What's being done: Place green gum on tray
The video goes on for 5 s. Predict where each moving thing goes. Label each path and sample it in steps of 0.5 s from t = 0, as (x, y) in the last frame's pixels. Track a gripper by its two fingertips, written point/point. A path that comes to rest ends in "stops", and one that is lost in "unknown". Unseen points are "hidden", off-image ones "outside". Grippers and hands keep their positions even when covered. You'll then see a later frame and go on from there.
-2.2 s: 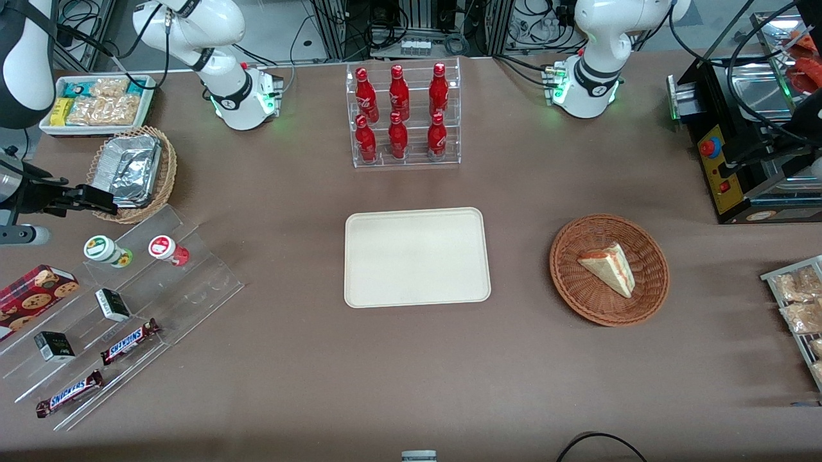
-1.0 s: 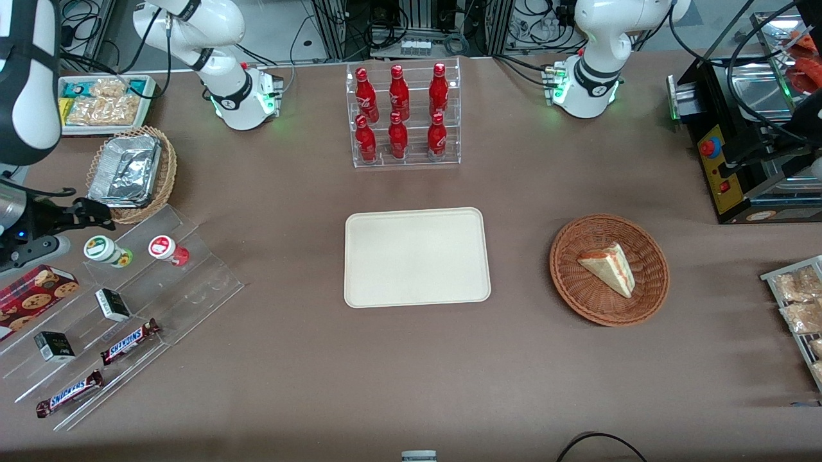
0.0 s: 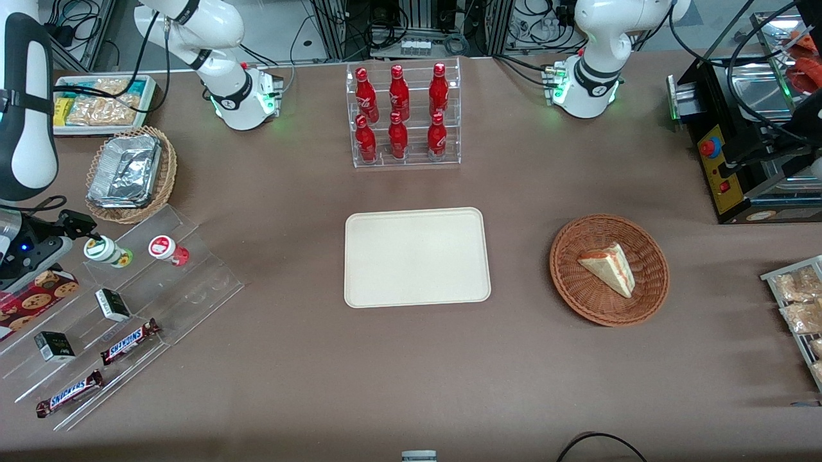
green gum bottle with white lid: (108, 252) (108, 252) (108, 252) (108, 252) (108, 255) (110, 262) (152, 272) (231, 268) hidden hidden hidden
gripper: (61, 267)/(97, 239) (71, 267)/(105, 240) (81, 264)/(114, 238) (90, 262)/(118, 239) (96, 260)/(116, 244) (95, 269)/(117, 252) (138, 279)/(160, 262) (224, 270)/(246, 257) (289, 266)/(311, 257) (350, 259)/(373, 254) (385, 259)/(406, 256)

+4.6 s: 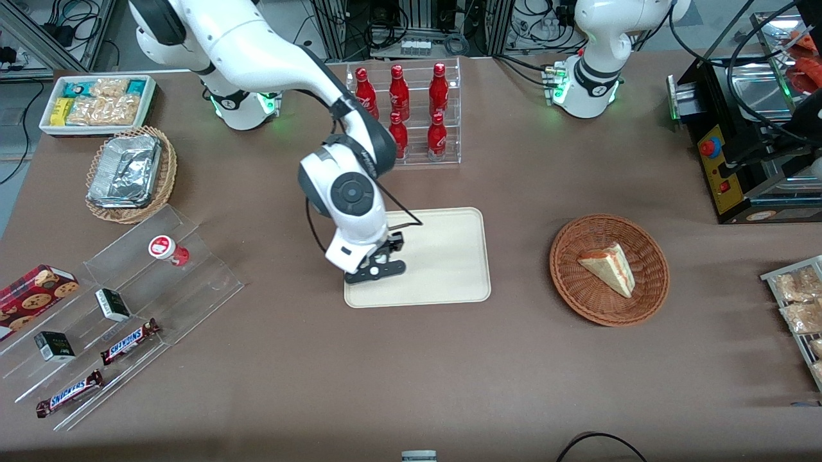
gripper: (364, 259)/(386, 255) (388, 259)/(410, 255) (399, 256)/(420, 253) (401, 255)/(423, 252) (394, 256)/(427, 250) (396, 258)/(430, 252) (390, 256)/(425, 248) (348, 246)/(385, 235) (272, 250)/(312, 235) (201, 255)/(242, 242) (145, 242)/(186, 236)

